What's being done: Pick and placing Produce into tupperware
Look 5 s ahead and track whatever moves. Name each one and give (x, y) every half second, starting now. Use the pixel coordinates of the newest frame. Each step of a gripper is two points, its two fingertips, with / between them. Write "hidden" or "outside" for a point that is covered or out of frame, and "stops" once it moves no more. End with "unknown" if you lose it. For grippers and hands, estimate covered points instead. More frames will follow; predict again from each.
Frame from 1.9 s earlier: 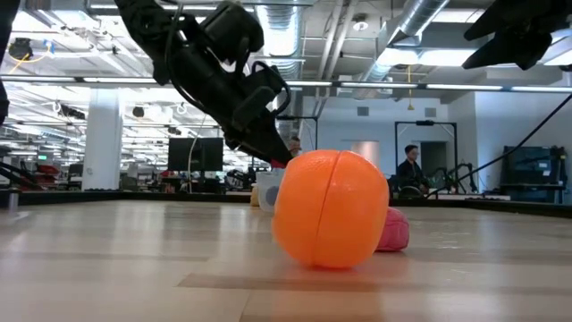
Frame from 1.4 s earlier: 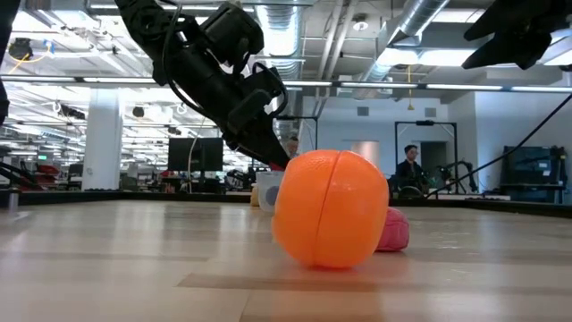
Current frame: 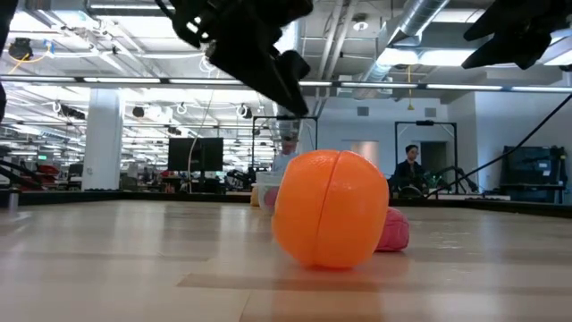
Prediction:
robot's left gripper: (304, 110)/(286, 100) (312, 157)/(288, 150) (318, 185)/(293, 181) (316, 202)/(291, 201) (320, 215)/(297, 216) (314, 216)/(303, 216) (327, 181)/(321, 181) (310, 159)/(308, 159) (306, 164)/(305, 164) (306, 155)/(304, 156) (283, 72)/(280, 67)
robot's right gripper: (466, 38)/(464, 66) (466, 39)/(464, 68) (463, 45)/(462, 72) (461, 53)/(460, 79) (461, 51)/(459, 77) (461, 51)/(459, 77) (461, 51)/(459, 77) (461, 51)/(460, 77) (461, 51)/(460, 77) (475, 45)/(464, 76) (454, 73)/(430, 104)

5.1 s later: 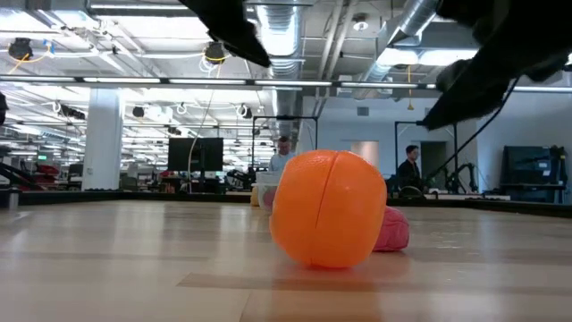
orange toy fruit: (328, 209) (328, 209) (302, 209) (288, 210) (304, 209) (307, 209) (311, 209) (306, 209) (297, 209) (298, 209) (302, 209)
pink toy produce piece: (383, 229) (383, 229) (379, 230) (380, 230) (382, 227) (381, 182) (380, 137) (372, 127) (360, 140) hidden hidden
robot's left gripper: (271, 66)/(268, 60) (224, 48)/(219, 41) (203, 41)/(199, 35) (200, 43)/(195, 37) (200, 43)/(195, 37) (201, 42)/(196, 36) (201, 41)/(196, 36) (201, 41)/(196, 36) (204, 38)/(199, 32) stops
robot's right gripper: (450, 92)/(424, 124) (436, 158)/(403, 196) (379, 214)/(361, 239) (373, 224)/(365, 245) (380, 244)/(376, 251) (395, 220)/(392, 229) (374, 134)/(375, 144) (360, 127)/(362, 133) (349, 145)/(353, 147) (343, 148)/(348, 150) (338, 166)/(342, 167)

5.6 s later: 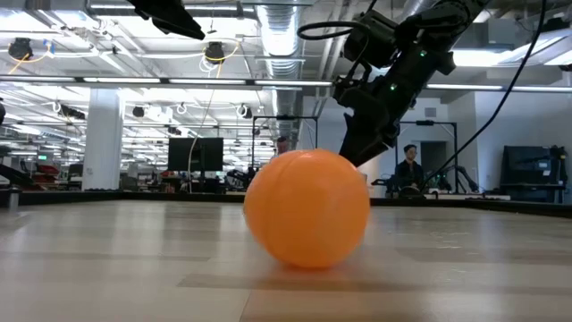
robot's right gripper: (337, 166)/(346, 169) (356, 86)/(355, 106) (359, 18)/(350, 69) (355, 31)/(325, 93) (363, 14)/(306, 57) (304, 16)/(248, 61) (323, 65)/(229, 106) (327, 108)/(237, 128) (339, 150)/(237, 159) (326, 196)/(233, 192) (331, 214)/(255, 207)

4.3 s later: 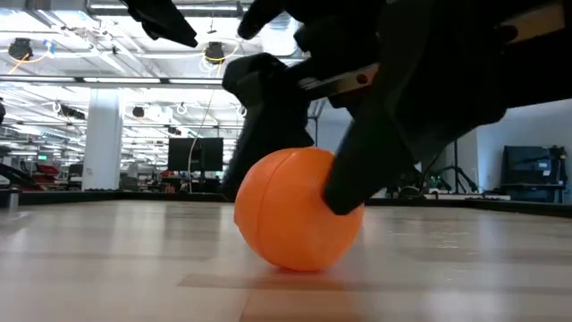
orange toy fruit: (299, 209) (309, 208) (318, 207) (311, 180) (293, 135) (275, 90) (291, 65) (307, 85) (297, 112) (296, 125) (296, 139)
robot's left gripper: (197, 45)/(195, 37) (197, 45)/(195, 38) (197, 45)/(195, 38) (197, 46)/(195, 39) (197, 46)/(195, 39) (197, 45)/(195, 39) (193, 33)/(190, 26) (183, 22)/(181, 14) stops
robot's right gripper: (335, 200)/(234, 192) (326, 206)/(245, 200) (334, 219)/(263, 212) (320, 217)/(269, 215) (272, 169)/(248, 180) (269, 105)/(255, 126) (275, 48)/(272, 70) (297, 71)/(300, 91) (280, 115)/(289, 128) (276, 132)/(289, 142) (277, 131)/(291, 140)

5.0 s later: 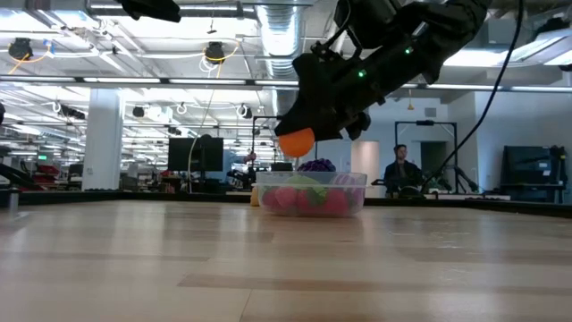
orange toy fruit: (296, 139) (289, 161) (286, 165) (283, 169) stops
robot's left gripper: (181, 21)/(179, 13) (181, 21)/(179, 13) (181, 21)/(179, 13) (181, 21)/(179, 14) (186, 12)/(186, 5) (168, 43)/(164, 41) (161, 40)/(158, 36) (153, 38)/(151, 28) (153, 34)/(150, 21) (152, 28)/(146, 13) (152, 26)/(144, 11)
robot's right gripper: (277, 131)/(291, 140) (270, 151)/(285, 159) (262, 150)/(279, 158) (260, 140)/(280, 150) (277, 37)/(292, 57) (333, 24)/(340, 46) (363, 17)/(364, 43) outside/(402, 27) outside/(413, 12) outside outside

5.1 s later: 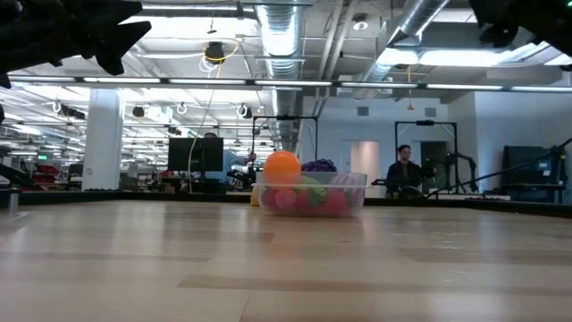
robot's left gripper: (151, 25)/(143, 10) (152, 26)/(144, 11) (152, 29)/(144, 14) (154, 34)/(147, 19) (158, 54)/(151, 41) (157, 70)/(146, 60) (150, 62)/(134, 48) (151, 80)/(137, 69) stops
robot's right gripper: outside outside outside/(460, 11) (478, 2)/(450, 35) (464, 58)/(444, 88) (456, 65)/(441, 91) (455, 66)/(440, 92) (457, 68)/(440, 91) (466, 72)/(443, 96) (470, 56)/(445, 80) (477, 62)/(449, 87)

